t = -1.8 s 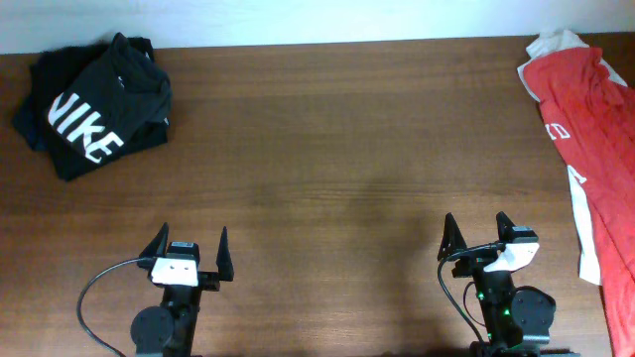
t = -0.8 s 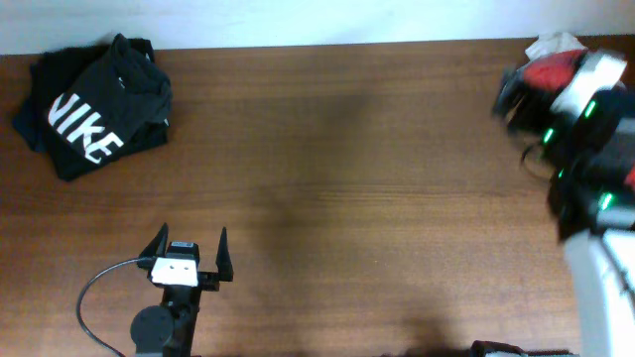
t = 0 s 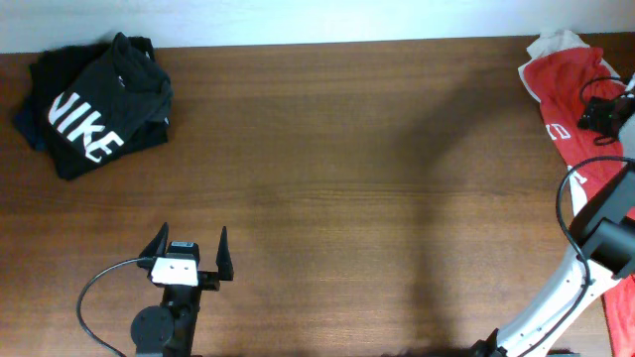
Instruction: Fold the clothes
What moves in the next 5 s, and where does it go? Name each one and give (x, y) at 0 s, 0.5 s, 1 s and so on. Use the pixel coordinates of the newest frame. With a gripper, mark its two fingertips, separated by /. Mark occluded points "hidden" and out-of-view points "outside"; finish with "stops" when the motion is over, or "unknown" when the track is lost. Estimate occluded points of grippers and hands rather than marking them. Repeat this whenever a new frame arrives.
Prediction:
red T-shirt: (601, 159) (601, 159) (484, 129) (338, 154) (251, 168) (253, 168) (253, 168) (266, 164) (299, 176) (327, 186) (333, 186)
robot's left gripper: (168, 224)/(223, 228) (168, 224)/(223, 228) (168, 224)/(223, 228) (168, 224)/(223, 228) (168, 224)/(223, 228) (168, 224)/(223, 228) (168, 224)/(223, 228) (168, 224)/(223, 228) (168, 224)/(223, 228) (208, 210)/(257, 233) (237, 194)/(279, 204)
robot's right gripper: (593, 116)/outside (595, 133)/(596, 133) (391, 49)/(391, 49) (299, 105)/(345, 89) (280, 110)/(304, 103) (286, 111)/(297, 109) (286, 109)/(295, 108) (357, 104)/(357, 104) (501, 190)/(501, 190) (539, 226)/(539, 227) (534, 225)/(534, 225)

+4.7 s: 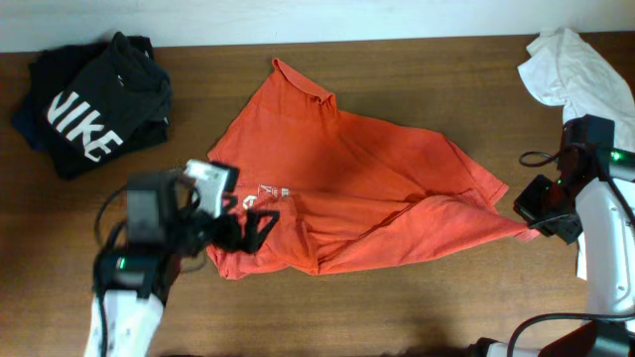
red T-shirt: (333, 186) (333, 186) (336, 186) (342, 187) (354, 198) (354, 198) (354, 198) (355, 193) (350, 189) stops
robot's left gripper: (238, 197)/(277, 214) (233, 208)/(274, 217) (244, 221)/(244, 221) (200, 234)/(200, 234) (197, 242)/(197, 242) (197, 241)/(197, 241) (197, 237)/(197, 237) (197, 226)/(197, 226) (205, 203)/(205, 203) (215, 162)/(220, 162) (232, 204)/(241, 203)
robot's right gripper: (534, 225)/(534, 225) (534, 225)/(534, 225) (535, 226)/(535, 226) (547, 233)/(547, 233) (496, 239)/(532, 268) (452, 213)/(475, 223) (469, 209)/(477, 213) (497, 211)/(497, 211) (569, 233)/(569, 233) (529, 211)/(532, 215) (482, 215)/(512, 233)

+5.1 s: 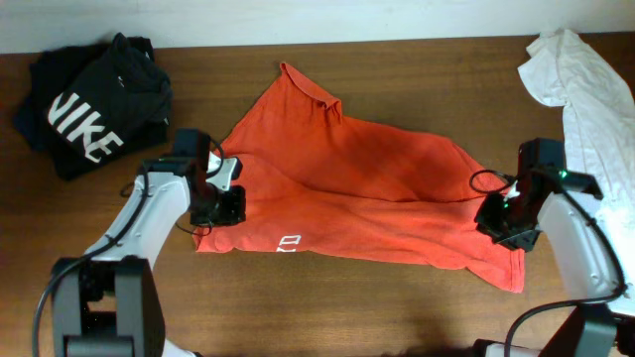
red T-shirt: (349, 190) (329, 198) (313, 204) (313, 204) (313, 204) (317, 203) (317, 202) (323, 201) (327, 199) (317, 201) (308, 203)
robot's left gripper: (243, 217)/(245, 217) (220, 236)/(220, 236) (163, 224)/(171, 218) (145, 238)/(185, 210) (144, 239)/(184, 211) (144, 239)/(184, 211) (144, 244)/(186, 216) (144, 244)/(187, 218) (176, 158)/(218, 153) (240, 157)/(254, 157) (205, 170)/(205, 170)
robot's right gripper: (480, 229)/(491, 236) (467, 250)/(473, 255) (455, 191)/(488, 207) (441, 182)/(466, 188) (458, 185)/(459, 185) (461, 149)/(508, 156) (470, 159)/(503, 168) (486, 167)/(487, 168) (503, 148)/(503, 148) (494, 153)/(494, 153) (489, 154)/(490, 154)

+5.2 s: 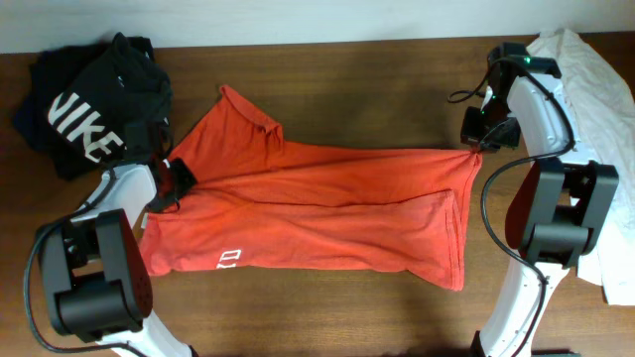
red T-shirt: (304, 203) (300, 210) (299, 212) (299, 215) (299, 220) (300, 225) (300, 230) (302, 238) stops
robot's left gripper: (183, 193)/(183, 193) (146, 225)/(185, 200) (210, 264)/(210, 264) (215, 266)/(215, 266) (239, 310)/(239, 310) (210, 266)/(224, 260) (202, 278)/(202, 278) (199, 300)/(199, 300) (156, 249)/(204, 230) (205, 152)/(235, 136) (237, 155)/(262, 138)
robot's right gripper: (476, 150)/(478, 150) (463, 156)/(463, 156) (424, 229)/(424, 229) (417, 236)/(417, 236) (445, 269)/(445, 269) (431, 262)/(432, 262) (400, 260)/(401, 260) (425, 298)/(426, 298) (442, 220)/(491, 238) (434, 205)/(480, 223) (434, 209)/(481, 226)

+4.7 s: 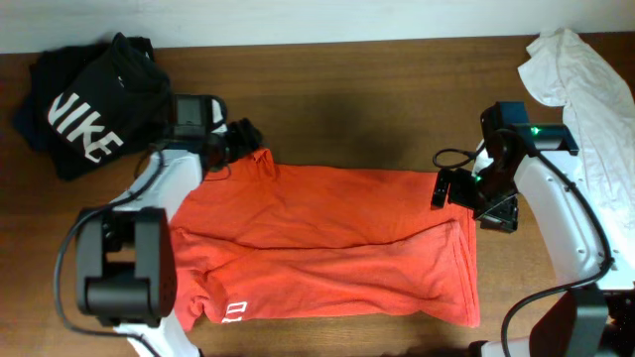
red T-shirt: (303, 241) (303, 241) (303, 241) (303, 241) (303, 241) (307, 245) (311, 249) (311, 256) (311, 264) (311, 271) (311, 273)
robot's left gripper: (235, 150)/(263, 135) (231, 151)/(252, 137) (232, 152)/(248, 140) (241, 146)/(241, 145) (233, 141)/(233, 141) (222, 161)/(222, 161) (213, 180)/(213, 180) (174, 241)/(174, 241) (187, 275)/(187, 275) (191, 285)/(195, 283) (200, 253)/(228, 242)
robot's right gripper: (434, 208)/(481, 225) (434, 208)/(481, 224) (437, 191)/(483, 205) (436, 192)/(482, 207) (444, 157)/(490, 168) (445, 178)/(473, 183) (465, 178)/(465, 178) (475, 199)/(476, 199) (487, 246)/(487, 246) (477, 258)/(485, 263) (453, 238)/(482, 253)

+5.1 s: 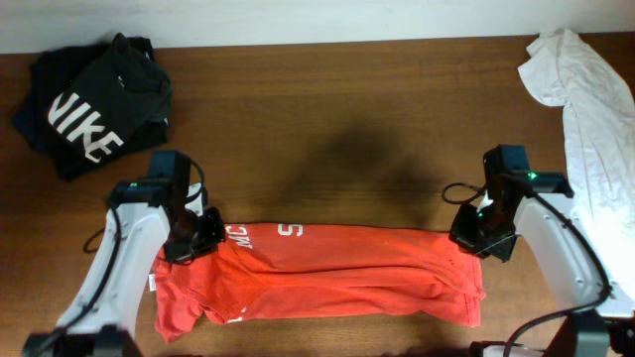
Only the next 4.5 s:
red T-shirt: (311, 273) (310, 273) (279, 261) (279, 261) (280, 260) (286, 258) (293, 256) stops
robot's left gripper: (215, 249)/(218, 248) (211, 261)/(211, 261) (142, 234)/(162, 222) (137, 235)/(179, 204) (146, 231)/(187, 201) (144, 228)/(185, 198) (145, 231)/(186, 201) stops
robot's right gripper: (461, 249)/(462, 249) (432, 266)/(432, 266) (458, 193)/(500, 214) (427, 247)/(457, 264) (462, 227)/(463, 227) (484, 211)/(484, 211) (358, 222)/(362, 222) (349, 255)/(389, 245) (352, 266)/(364, 260) (351, 277)/(351, 277)

